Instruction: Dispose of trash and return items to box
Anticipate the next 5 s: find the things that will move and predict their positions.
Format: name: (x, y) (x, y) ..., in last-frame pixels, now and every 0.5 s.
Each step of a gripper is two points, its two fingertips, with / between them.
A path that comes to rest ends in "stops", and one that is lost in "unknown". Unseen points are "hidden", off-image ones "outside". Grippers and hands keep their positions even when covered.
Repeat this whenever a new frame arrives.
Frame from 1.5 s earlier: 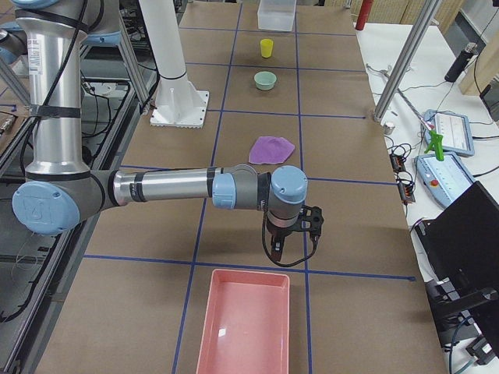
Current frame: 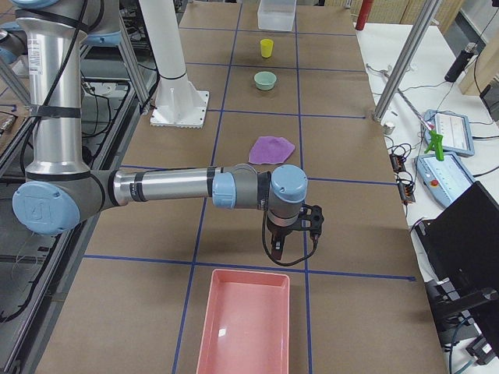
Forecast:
yellow cup: (267, 48) (267, 48) (267, 48) (267, 48) (267, 48) (267, 48) (267, 48) (267, 48) (268, 43) (271, 38) (273, 32)
robot's left gripper: outside/(289, 1) outside/(289, 1) outside/(289, 0) outside outside/(295, 6) (283, 17)/(285, 23) (273, 30)/(275, 35) (266, 40)/(267, 45) (266, 45)/(266, 47) (266, 40)/(266, 41) (270, 31)/(270, 31)
robot's right gripper: (278, 228)/(276, 255) (278, 228)/(276, 255) (278, 228)/(275, 255) (280, 226)/(277, 253) (281, 225)/(279, 252) (281, 223)/(279, 250) (282, 221)/(279, 248) (281, 219)/(279, 245) (281, 213)/(279, 240) (280, 196)/(281, 221) (278, 165)/(281, 186)

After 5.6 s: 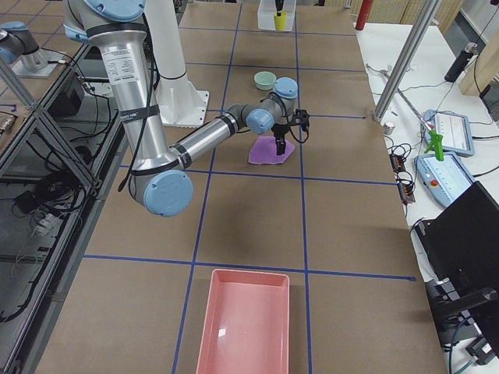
purple cloth: (271, 150) (271, 150) (271, 150) (274, 143) (278, 134) (282, 127) (286, 125) (290, 127) (286, 143) (282, 161) (277, 179)
yellow cup: (280, 21) (282, 13) (283, 5) (281, 3) (277, 3) (278, 4) (280, 8) (279, 13) stops
robot's left gripper: (278, 20)/(278, 20) (281, 12)/(281, 12) (282, 2)/(282, 2) outside outside (277, 2)/(277, 2) (279, 7)/(279, 7) (277, 13)/(277, 13) (278, 12)/(278, 15) (284, 4)/(284, 9) outside
robot's right gripper: (276, 139)/(279, 156) (276, 134)/(279, 150) (273, 136)/(276, 151) (276, 141)/(276, 144) (280, 129)/(280, 130) (284, 119)/(284, 120) (289, 117)/(289, 117) (291, 119)/(291, 120) (294, 122)/(294, 122) (294, 132)/(294, 133) (287, 167)/(287, 168)

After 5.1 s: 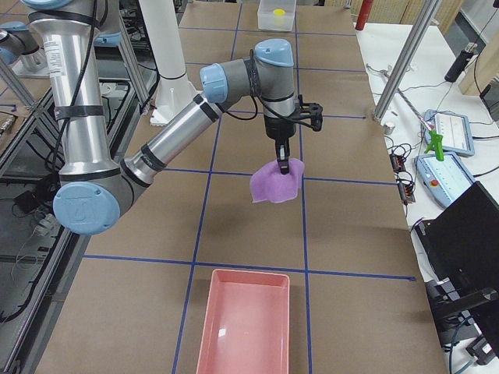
purple cloth: (277, 182) (277, 247) (269, 297) (255, 326) (251, 333) (250, 336) stops
mint green bowl: hidden (265, 80) (265, 80) (265, 80) (265, 80) (265, 80) (265, 80) (266, 81) (278, 66) (297, 41) hidden
robot's left gripper: outside (292, 15)/(296, 20) (289, 37)/(293, 42) (287, 42)/(292, 48) (279, 57)/(284, 63) (270, 67)/(273, 74) (265, 73)/(267, 81) (265, 79)/(266, 81) (265, 69)/(265, 69) (290, 42)/(290, 42) (304, 8)/(304, 8)
robot's right gripper: (285, 174)/(285, 175) (284, 237)/(284, 238) (278, 307)/(278, 307) (258, 327)/(258, 328) (265, 317)/(264, 340) (276, 283)/(275, 315) (278, 243)/(277, 273) (281, 222)/(281, 251) (282, 209)/(283, 238) (278, 210)/(280, 238) (274, 222)/(274, 250)

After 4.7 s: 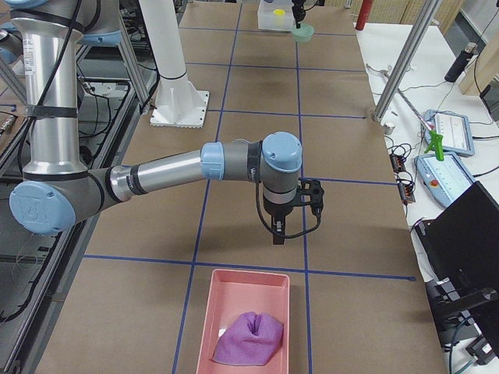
mint green bowl: (302, 33) hidden hidden hidden hidden hidden hidden (277, 9) stops
robot's left gripper: (297, 31)/(297, 31) (303, 1)/(304, 1) outside outside outside outside outside outside outside outside/(288, 1) outside/(283, 1)
robot's right gripper: (277, 213)/(278, 241) (274, 227)/(273, 255) (271, 238)/(271, 266) stops

